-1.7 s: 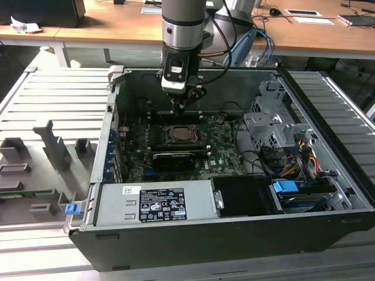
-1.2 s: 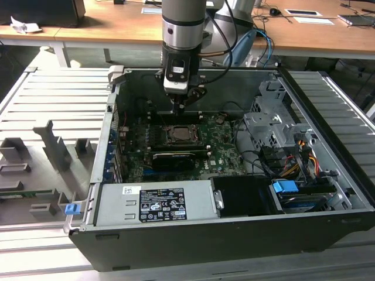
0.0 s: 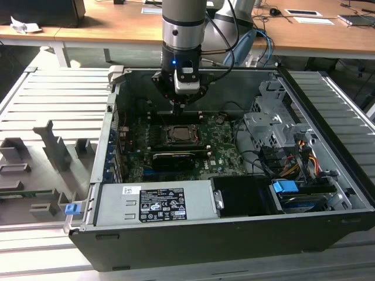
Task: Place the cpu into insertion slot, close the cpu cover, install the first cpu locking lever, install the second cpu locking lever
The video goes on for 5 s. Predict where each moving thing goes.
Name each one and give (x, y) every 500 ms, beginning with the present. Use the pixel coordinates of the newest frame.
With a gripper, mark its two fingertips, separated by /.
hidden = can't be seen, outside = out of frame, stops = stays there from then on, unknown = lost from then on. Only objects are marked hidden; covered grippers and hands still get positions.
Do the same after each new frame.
gripper: (178, 116)/(178, 116) (178, 116)/(177, 116) (177, 116)/(177, 116) (177, 116)/(177, 116) (177, 116)/(177, 116) (177, 116)/(177, 116) (177, 116)/(177, 116) (177, 116)/(177, 116) (177, 116)/(176, 116) (175, 116)/(175, 116) (168, 117)/(168, 117)

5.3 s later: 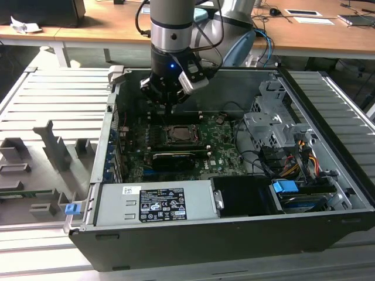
first metal cpu locking lever: (163, 121) (164, 121) (164, 121) (164, 120) (164, 120) (176, 121) (178, 121) stops
gripper: (168, 118)/(168, 118) (162, 119)/(162, 119) (153, 118)/(153, 118) (151, 116)/(151, 116) (158, 114)/(158, 114) (172, 116)/(172, 116) (178, 118)/(178, 118) (180, 119)/(179, 119) (181, 119)/(181, 119) stops

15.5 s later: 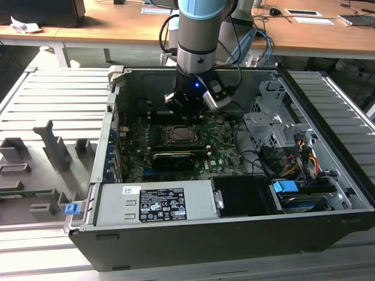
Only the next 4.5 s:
gripper: (188, 127)/(188, 127) (189, 124)/(188, 124) (189, 126)/(189, 126) (190, 132)/(189, 132) (190, 137)/(190, 137) (184, 140)/(184, 140) (174, 141)/(174, 141) (173, 144)/(172, 144) stops

